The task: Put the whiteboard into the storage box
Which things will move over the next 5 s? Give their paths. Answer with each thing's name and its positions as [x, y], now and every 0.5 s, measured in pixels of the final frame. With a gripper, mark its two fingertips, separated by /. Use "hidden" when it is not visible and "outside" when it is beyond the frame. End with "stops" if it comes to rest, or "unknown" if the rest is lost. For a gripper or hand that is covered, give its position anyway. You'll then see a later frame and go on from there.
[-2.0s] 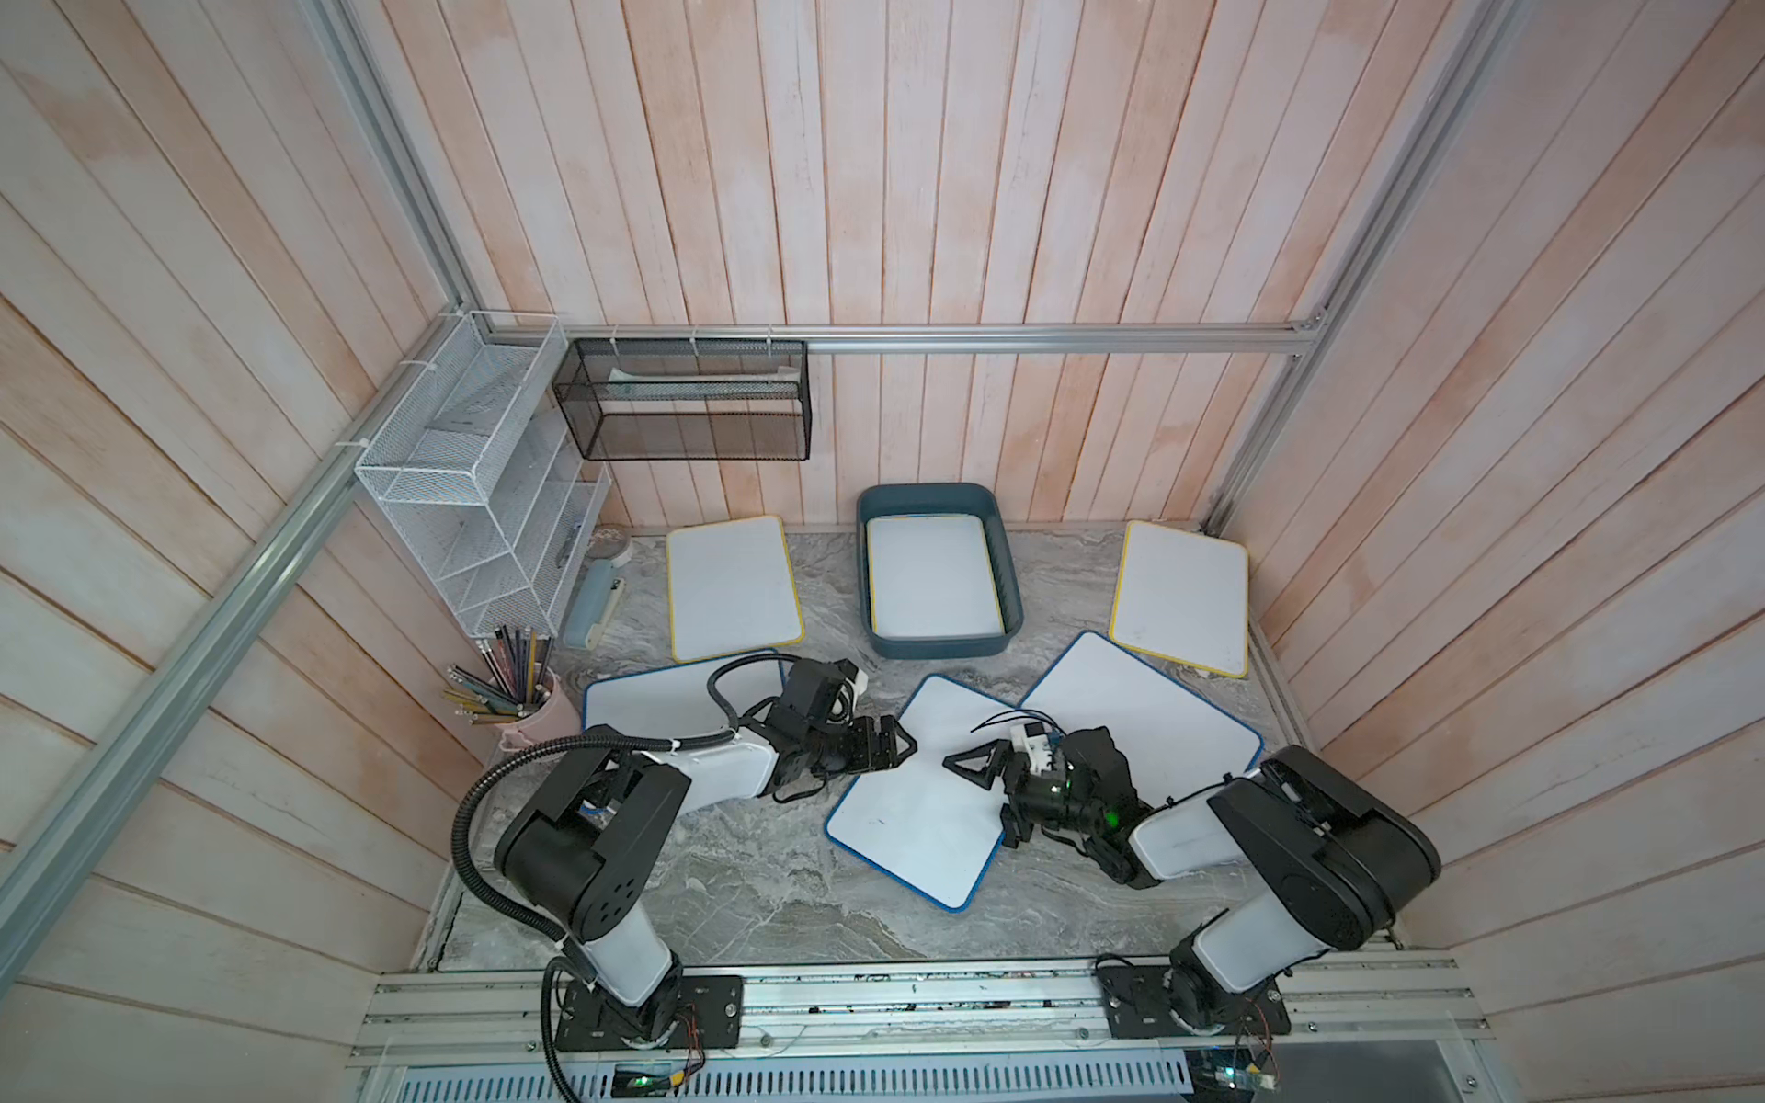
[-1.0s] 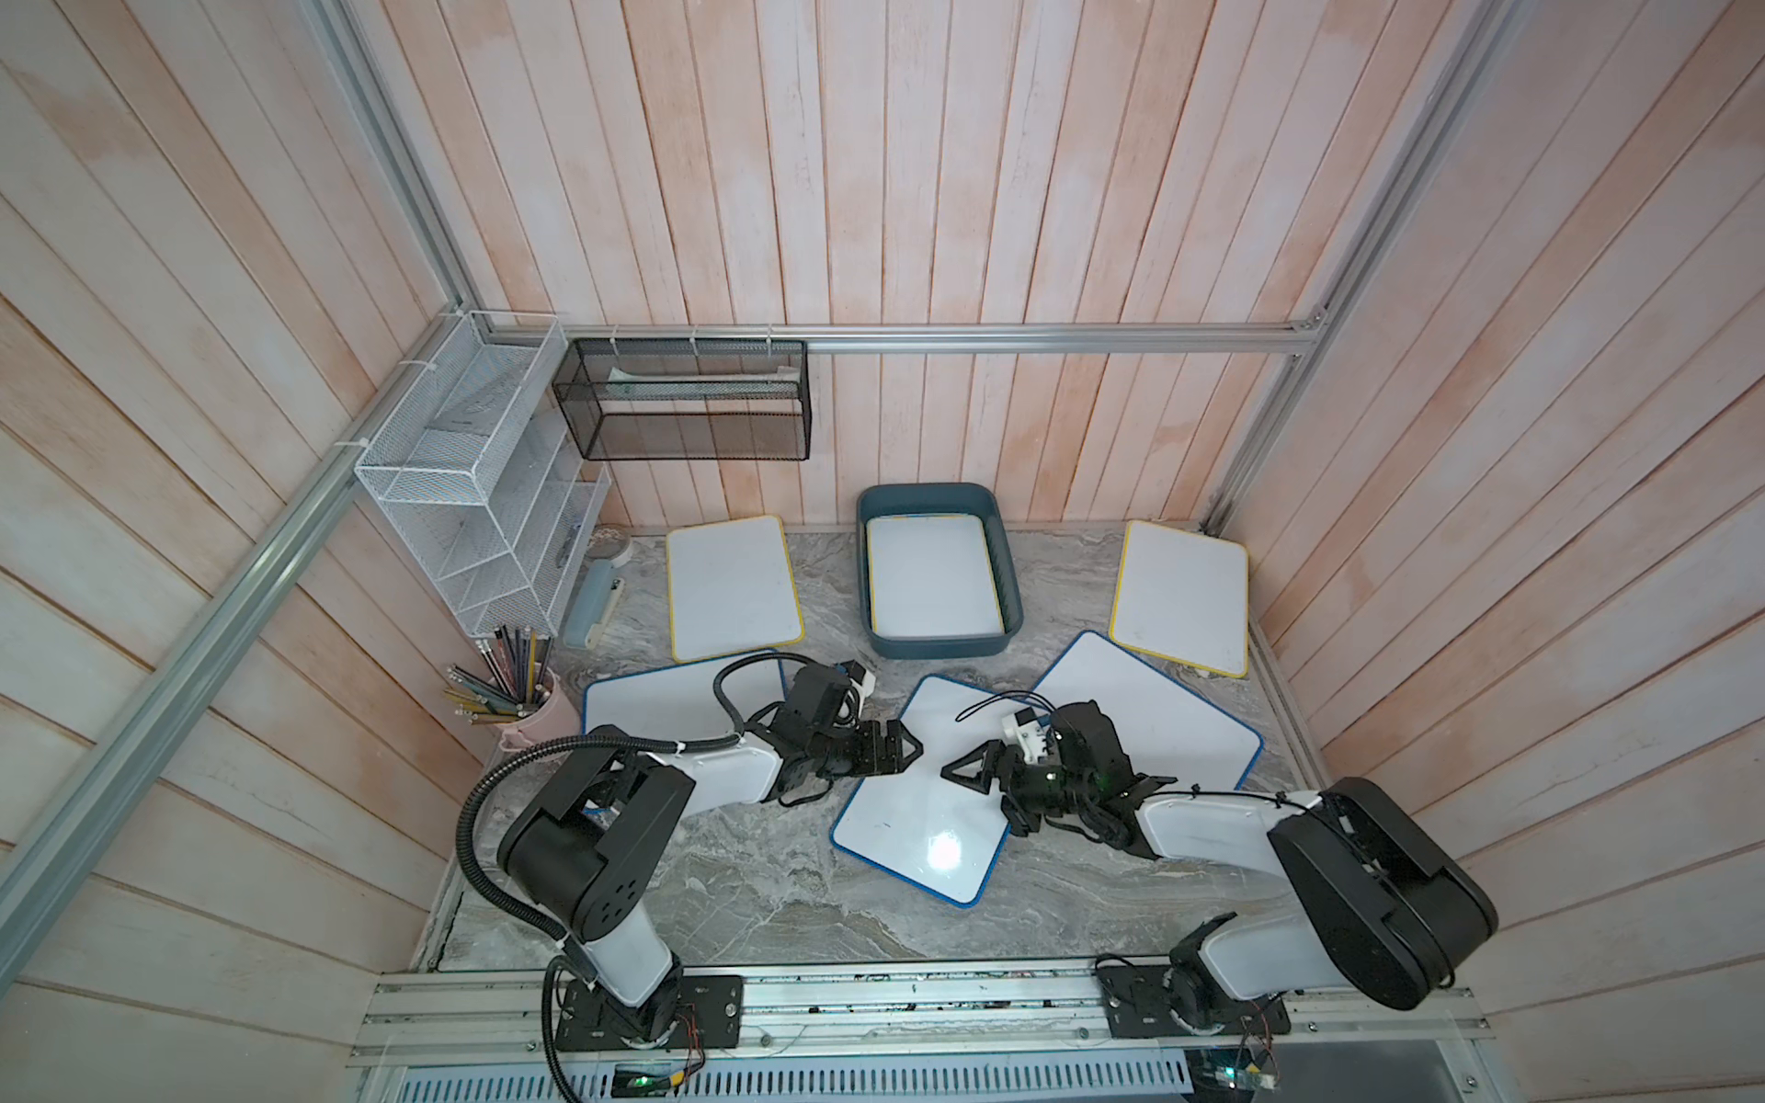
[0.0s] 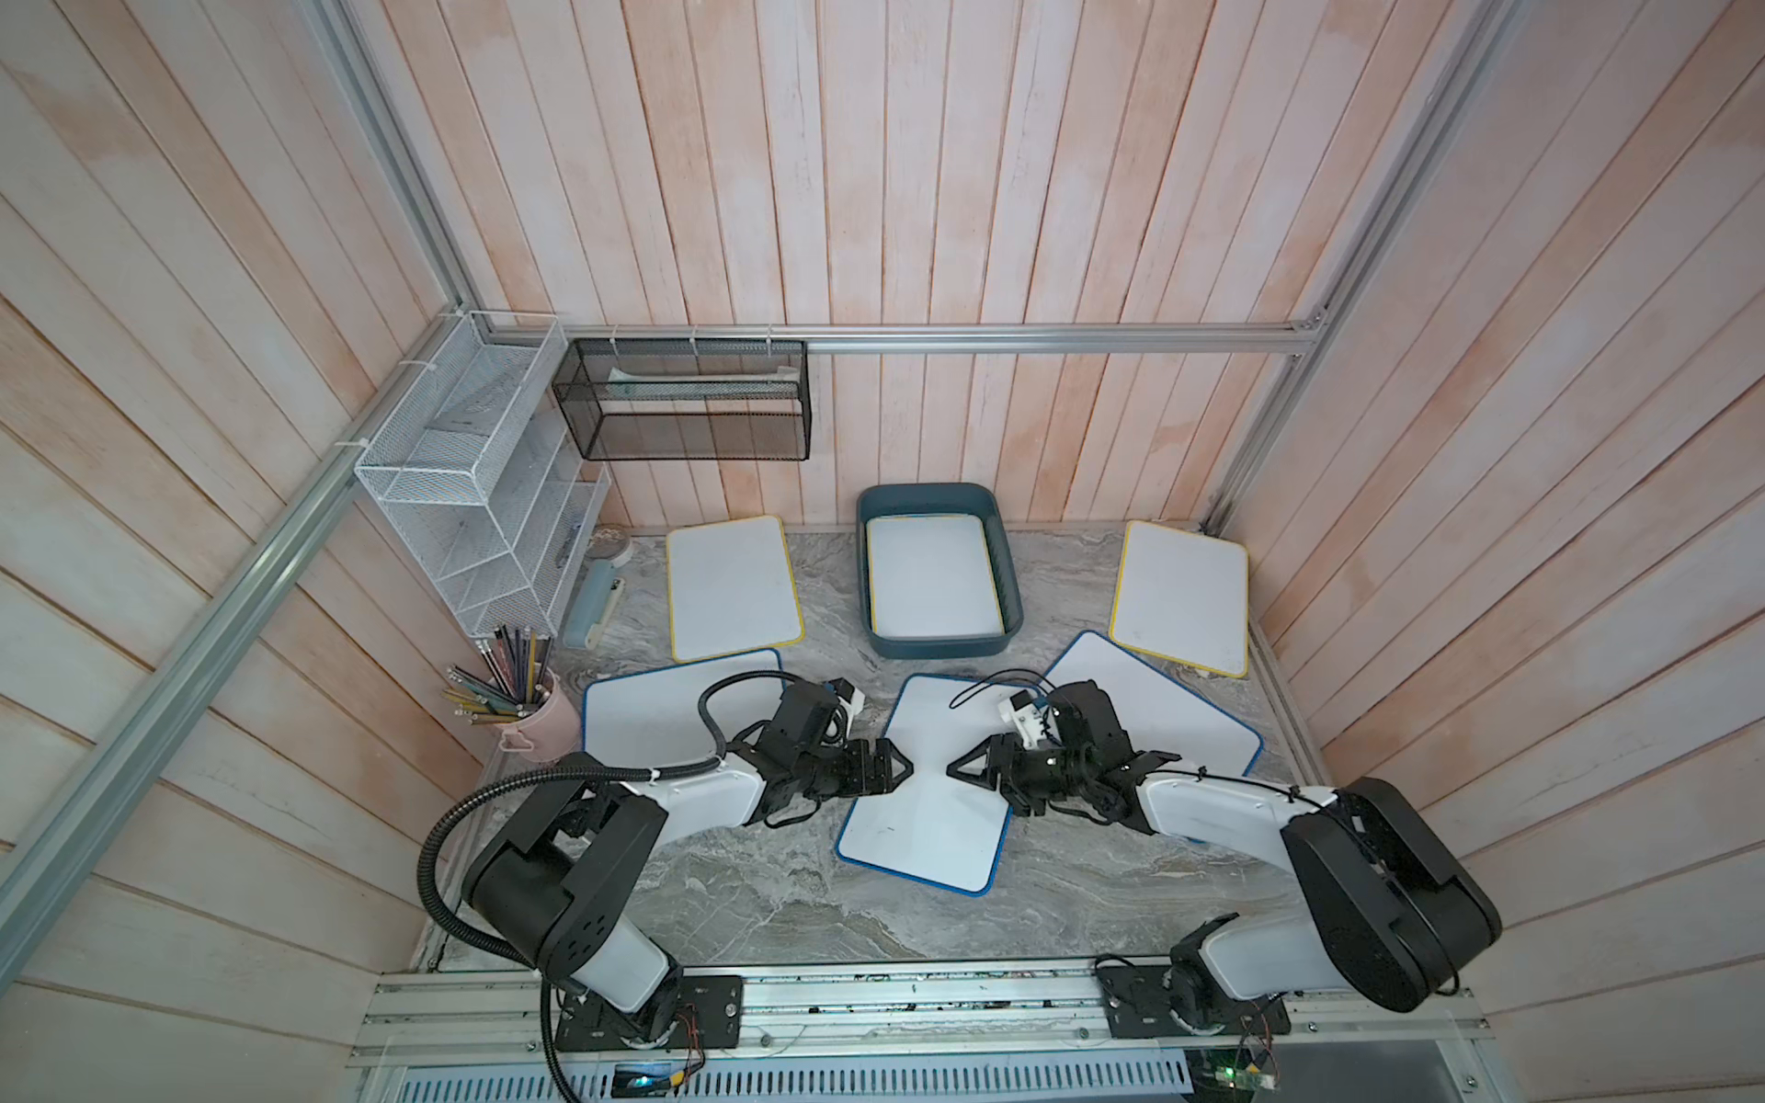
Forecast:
blue-framed whiteboard: [940, 780] [943, 780] [949, 780] [965, 769] [963, 762] [957, 755] [954, 749] [954, 737] [940, 705] [931, 665] [939, 622]
robot's left gripper: [864, 776]/[911, 769] [851, 761]/[898, 753] [852, 750]/[898, 743] [852, 747]/[898, 741] [852, 753]/[897, 746] [855, 754]/[899, 747] [842, 743]/[886, 734] [818, 720]/[858, 706] [829, 707]/[864, 698] [852, 697]/[877, 696] [873, 676]/[876, 677]
robot's right gripper: [950, 769]/[967, 786] [956, 768]/[973, 785] [963, 771]/[981, 787] [975, 749]/[995, 769] [983, 753]/[999, 770] [1005, 753]/[1012, 760] [1007, 745]/[1009, 747] [1008, 735]/[1009, 736] [995, 697]/[996, 697] [981, 671]/[982, 671] [997, 619]/[997, 619]

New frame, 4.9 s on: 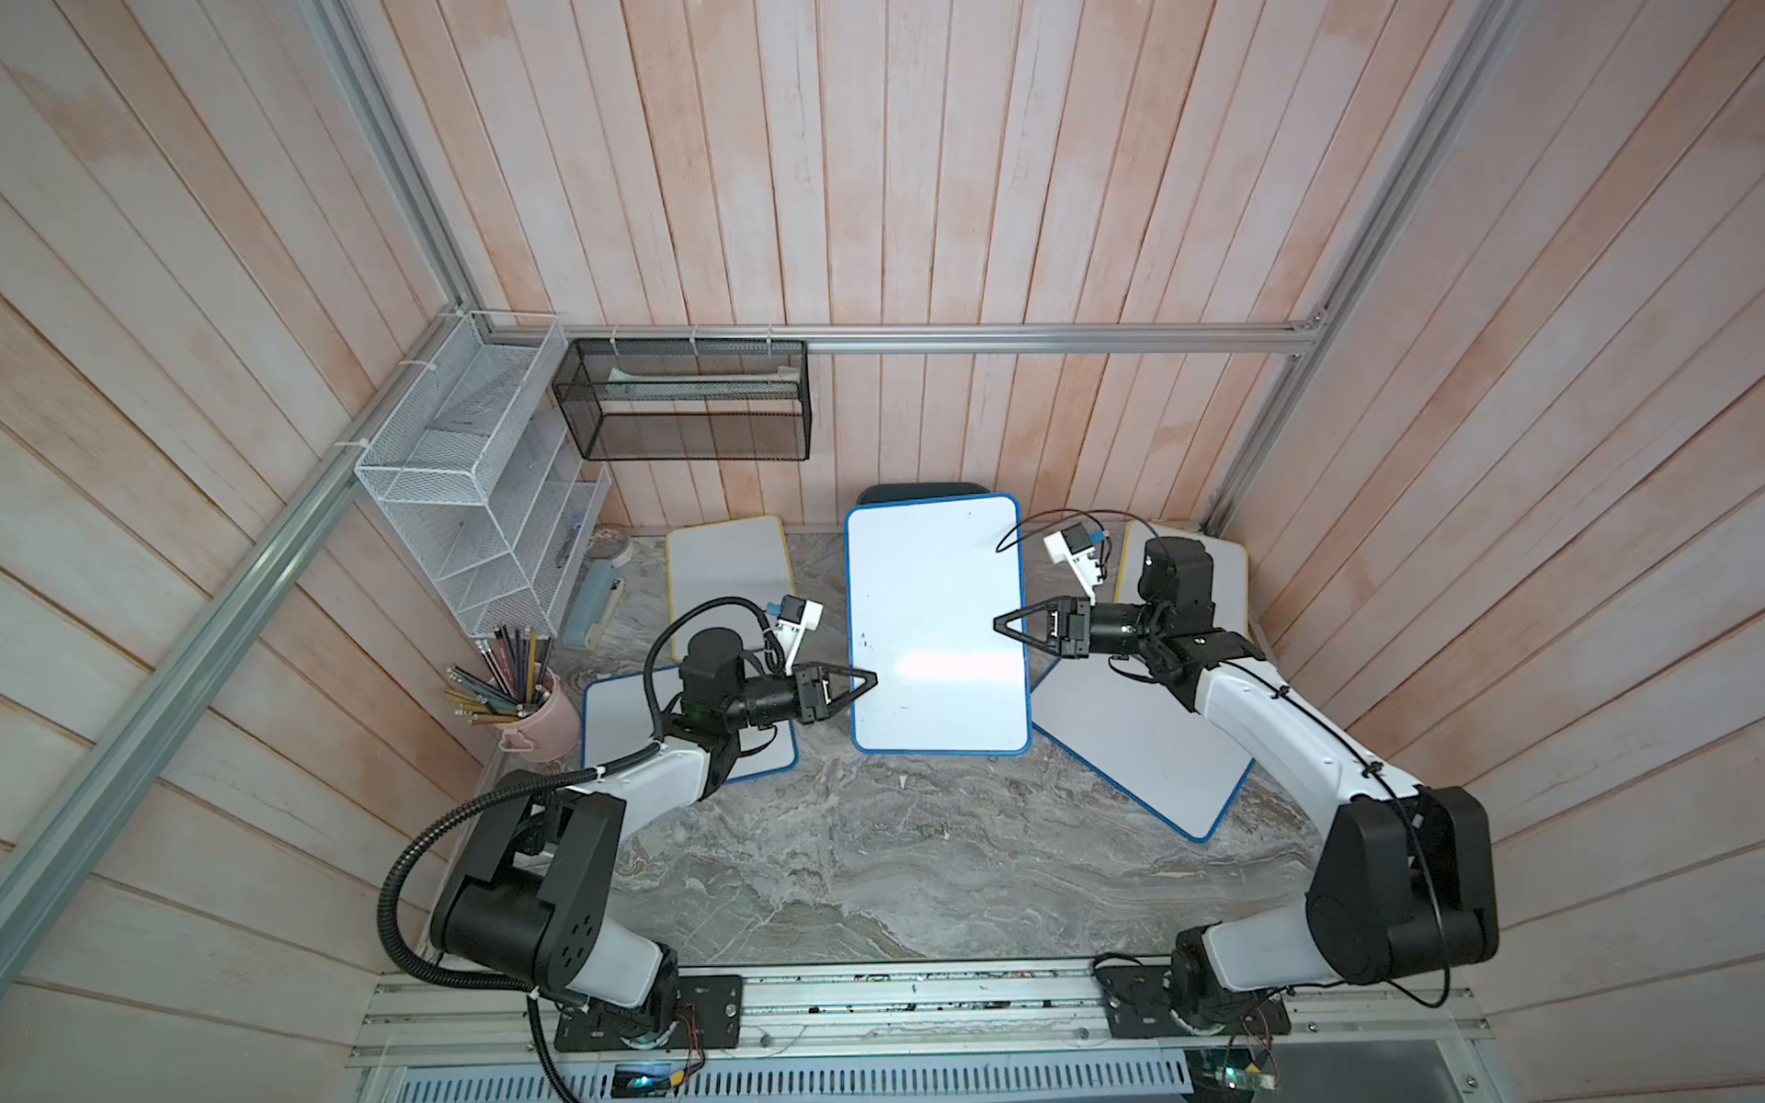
blue-framed whiteboard: [938, 623] [943, 618] [940, 623] [917, 594] [898, 567] [896, 558] [912, 561] [929, 567] stops
robot's left gripper: [870, 678]/[875, 678] [875, 674]/[876, 674] [875, 661]/[875, 660] [857, 635]/[857, 634] [848, 595]/[849, 593] [850, 585]/[851, 583] [874, 579]/[875, 577] [889, 579]/[890, 577] [898, 574]/[899, 572] stops
robot's right gripper: [995, 623]/[995, 623] [1002, 617]/[1002, 617] [1006, 617]/[1005, 621] [1004, 608]/[1010, 616] [1010, 615]/[1022, 624] [1018, 633]/[1032, 643] [1027, 640]/[1042, 649] stops

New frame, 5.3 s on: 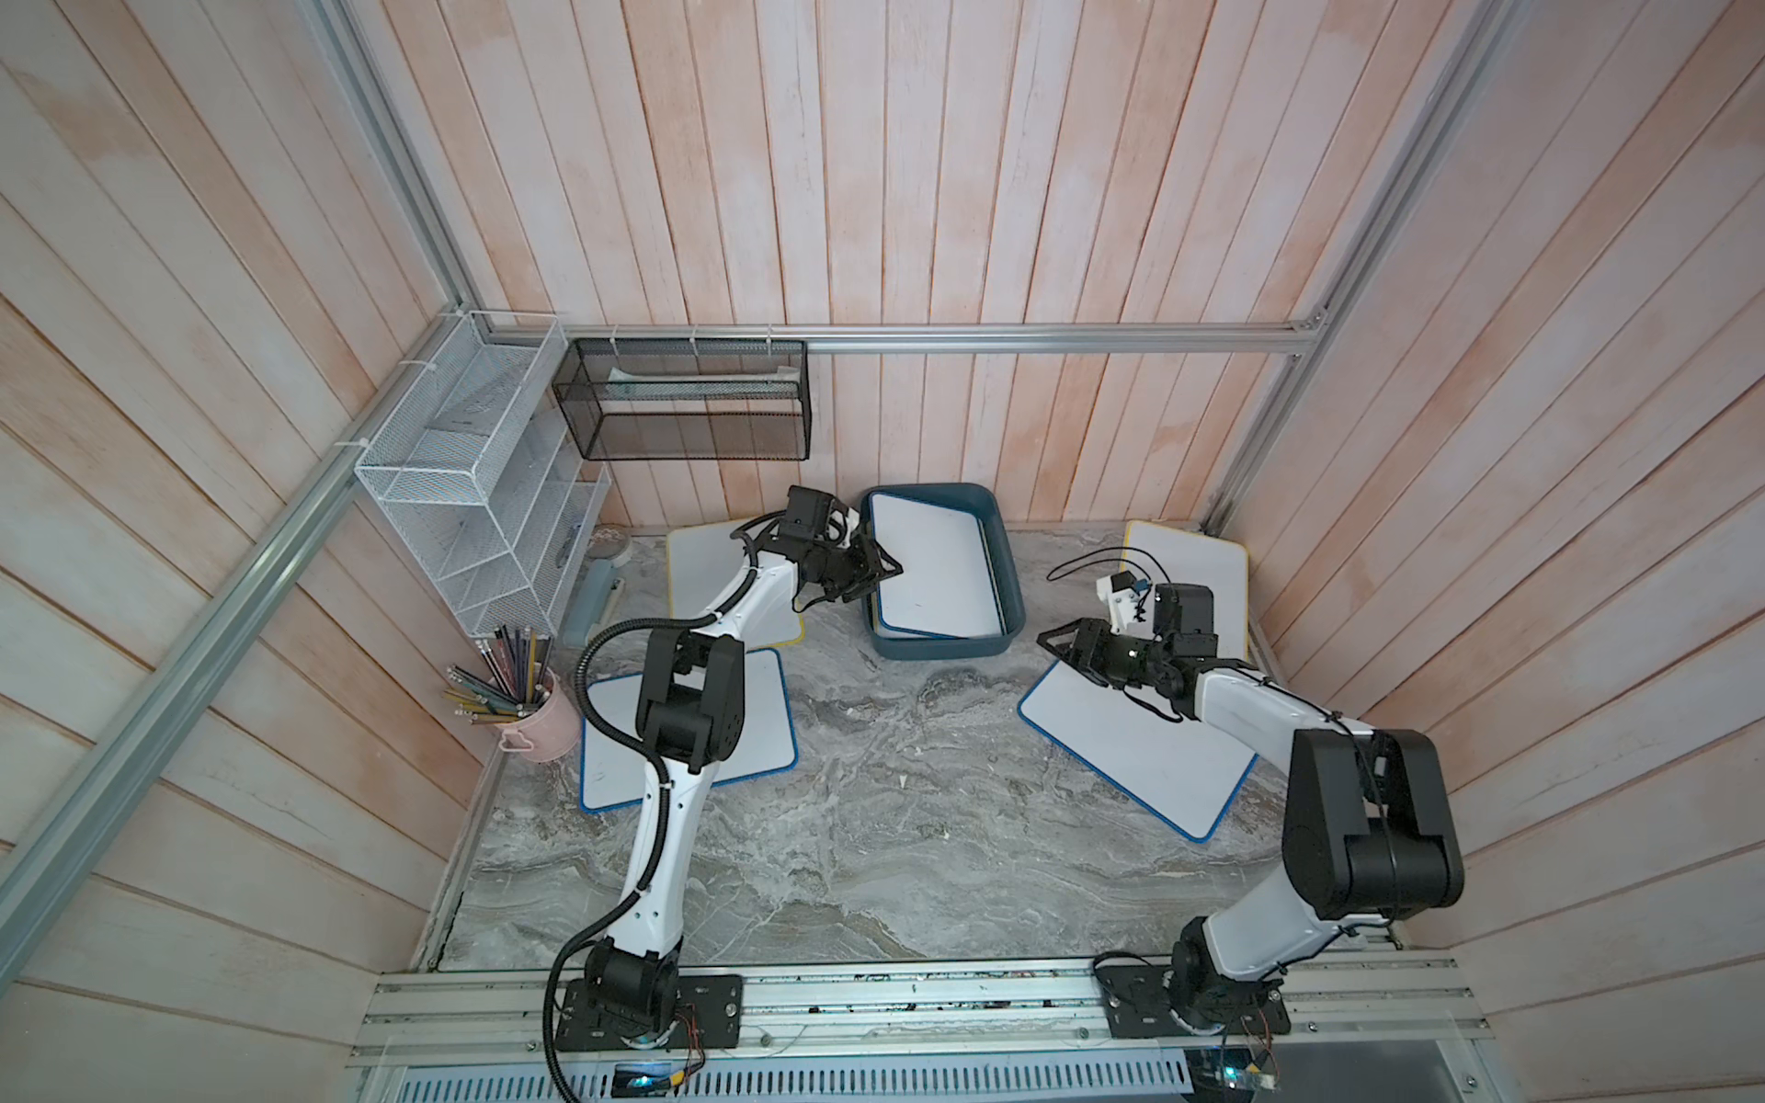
blue-framed whiteboard: [687, 725] [687, 725] [687, 725] [687, 725] [687, 725] [687, 725] [687, 725] [687, 725] [701, 755] [707, 768] [708, 770]
robot's left gripper: [883, 581]/[901, 568] [870, 574]/[892, 562] [858, 568]/[881, 557] [810, 600]/[835, 588] [718, 646]/[744, 630] [659, 667]/[686, 649] [645, 665]/[670, 647] [651, 662]/[676, 645] [677, 684]/[704, 669] [685, 700]/[712, 685] [686, 700]/[713, 685]
robot's right gripper: [1040, 638]/[1055, 649] [1040, 637]/[1055, 648] [1028, 642]/[1042, 653] [997, 657]/[1015, 663] [974, 657]/[994, 661] [913, 677]/[932, 675] [909, 682]/[927, 680] [908, 682]/[927, 680] [904, 687]/[922, 684] [816, 802]/[832, 791] [794, 831]/[809, 819]

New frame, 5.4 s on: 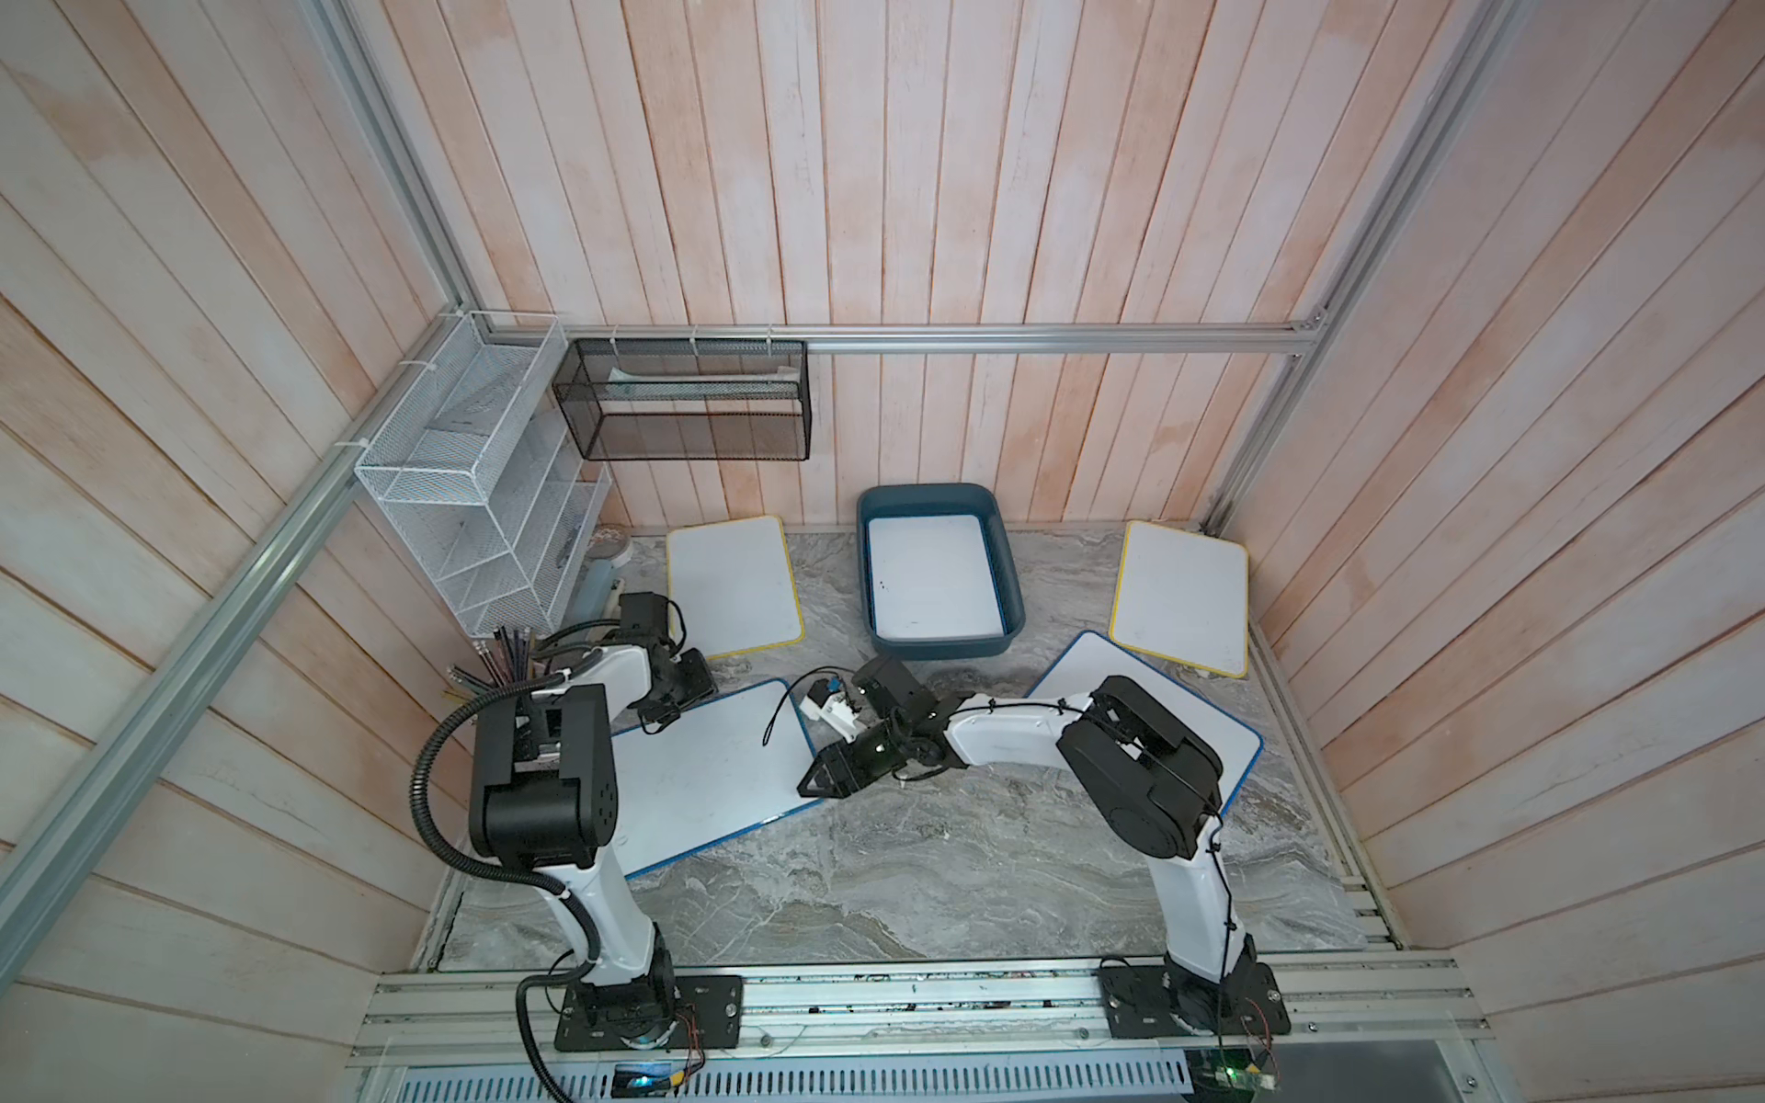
blue-framed whiteboard: [709, 772] [713, 779] [717, 779] [729, 772] [754, 765] [798, 765] [823, 771] [830, 770] stops
robot's left gripper: [687, 702]/[714, 687] [698, 708]/[725, 694] [696, 708]/[724, 694] [692, 707]/[720, 692] [695, 707]/[724, 693] [735, 754]/[765, 741] [734, 759]/[762, 742] [741, 784]/[767, 764] [755, 758]/[780, 740] stops
robot's right gripper: [800, 790]/[816, 782] [826, 766]/[843, 761] [794, 847]/[812, 831] [795, 809]/[814, 794] [814, 723]/[835, 714] [839, 694]/[860, 687] [857, 695]/[879, 688] [889, 742]/[910, 741] [887, 738]/[906, 743] [890, 737]/[908, 747] [887, 724]/[901, 737]

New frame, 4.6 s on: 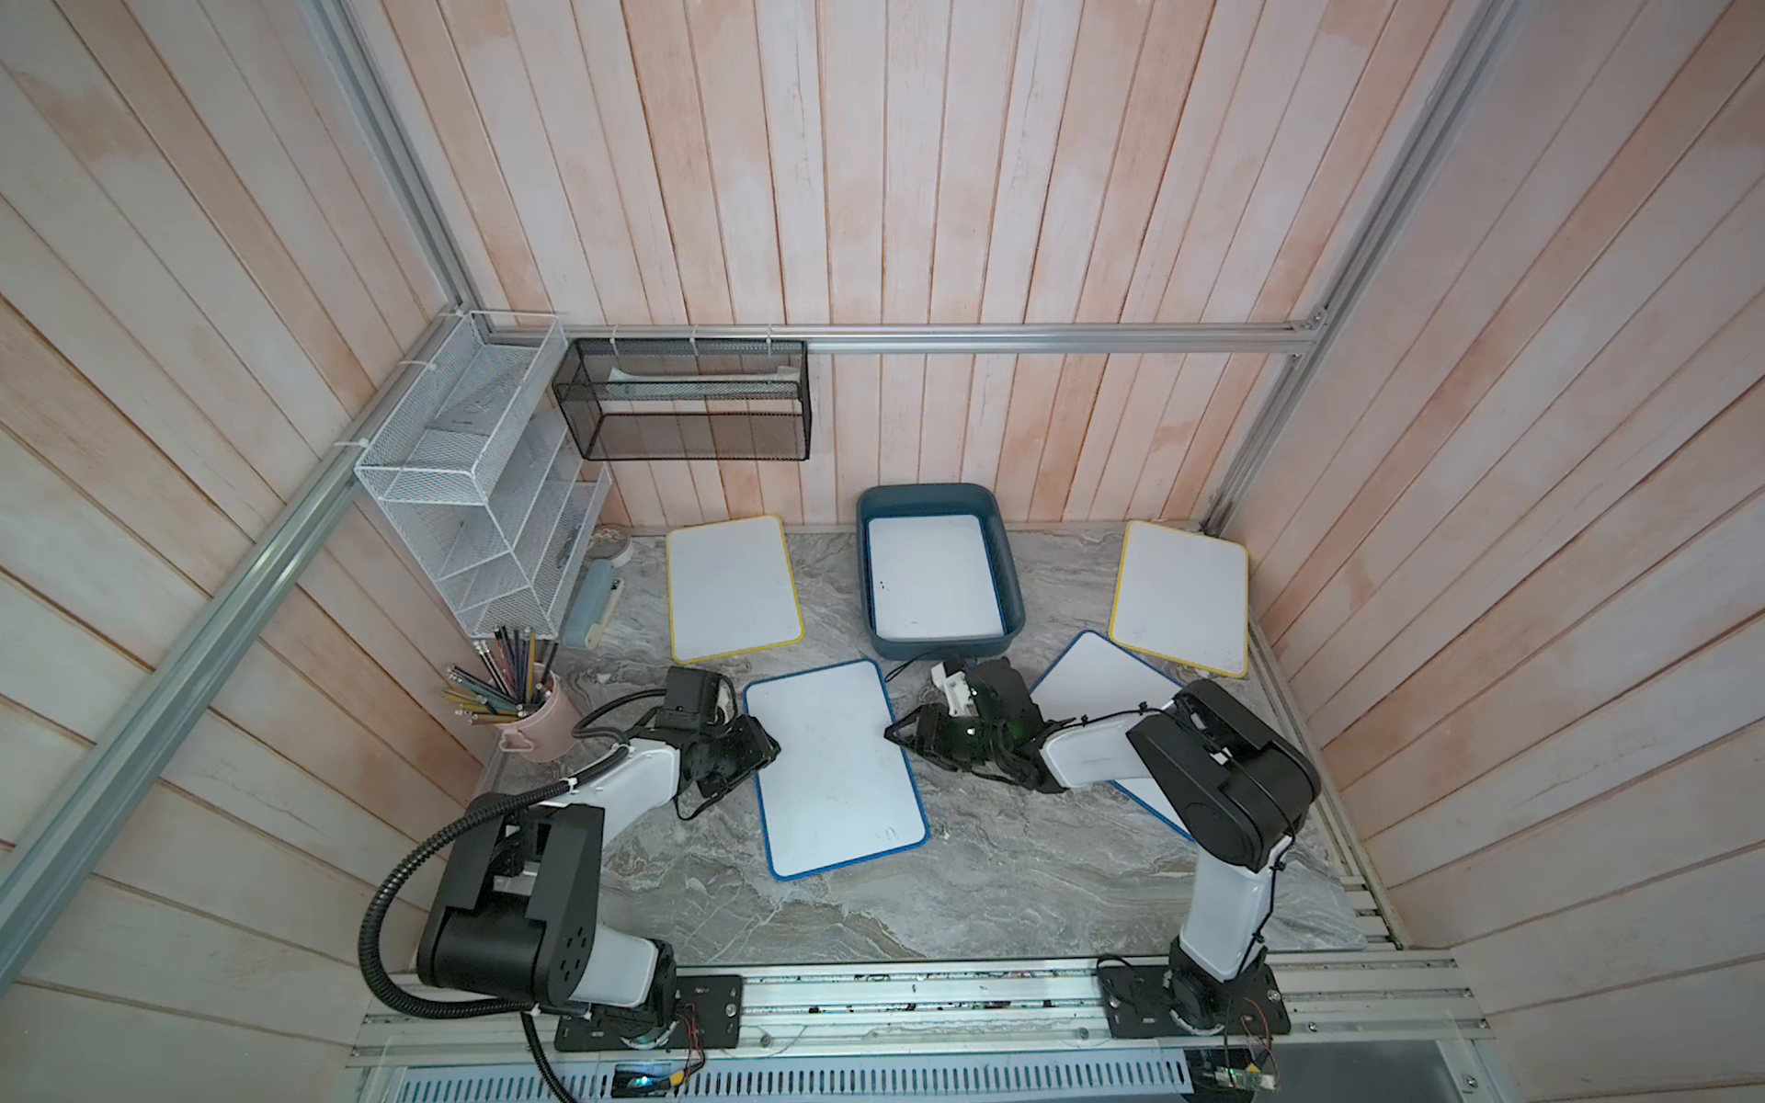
blue-framed whiteboard: [833, 764] [833, 760] [831, 757] [826, 745] [819, 728] [858, 736] stops
robot's right gripper: [886, 734]/[903, 744] [887, 724]/[901, 737] [885, 716]/[897, 731] [883, 710]/[894, 725] [865, 670]/[870, 680] [845, 709]/[851, 719] [921, 668]/[935, 676] [883, 711]/[899, 715] stops

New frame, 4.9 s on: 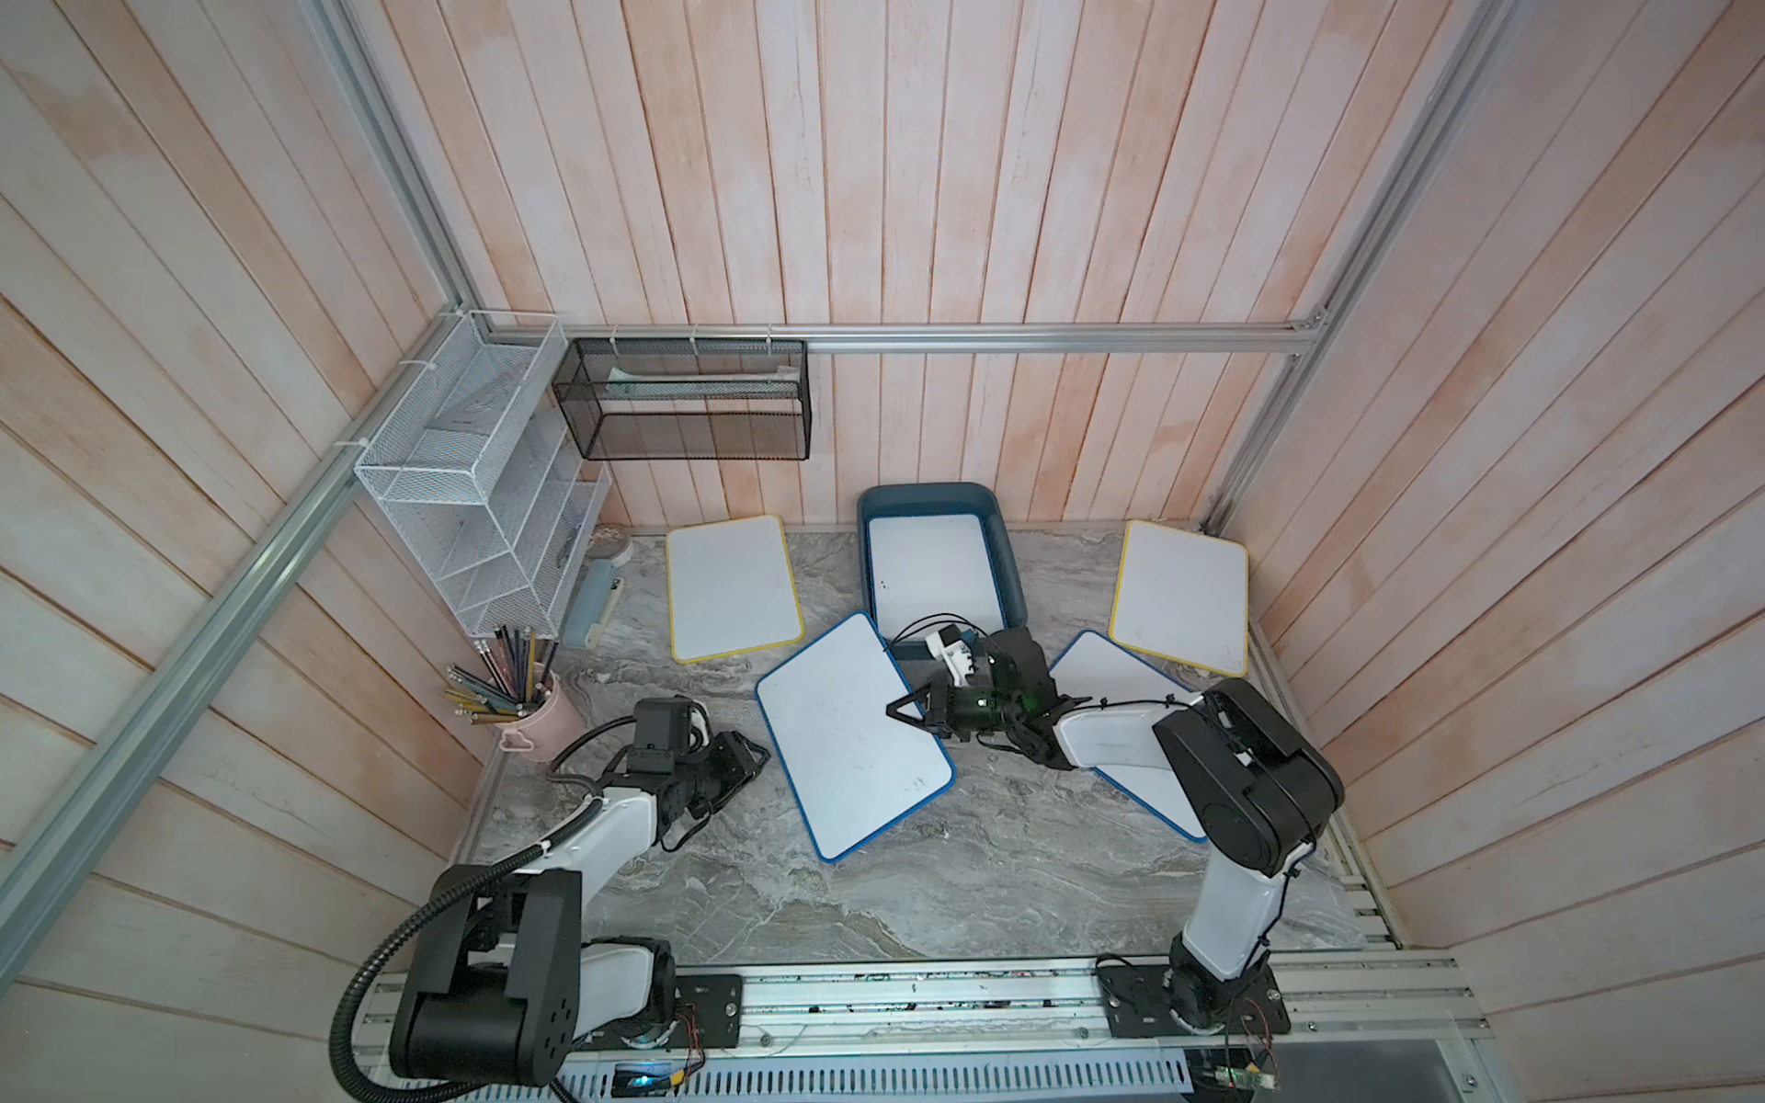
blue-framed whiteboard: [855, 733] [852, 714] [859, 695] [869, 665] [878, 632] [906, 593] [968, 543] [973, 542] [962, 554] [953, 555] [943, 556]
robot's left gripper: [746, 775]/[767, 755] [761, 747]/[778, 728] [769, 726]/[784, 709] [774, 671]/[787, 656] [780, 651]/[792, 637] [802, 643]/[814, 630] [818, 652]/[832, 640] [821, 659]/[835, 646] stops
robot's right gripper: [888, 709]/[889, 710] [888, 693]/[889, 693] [903, 674]/[904, 674] [902, 649]/[903, 650] [915, 617]/[916, 618] [943, 590]/[943, 591] [1009, 542]/[1010, 543] [1013, 531]/[1014, 532] [1000, 546]/[1000, 548] [976, 545]/[977, 547] [963, 538]/[968, 545]

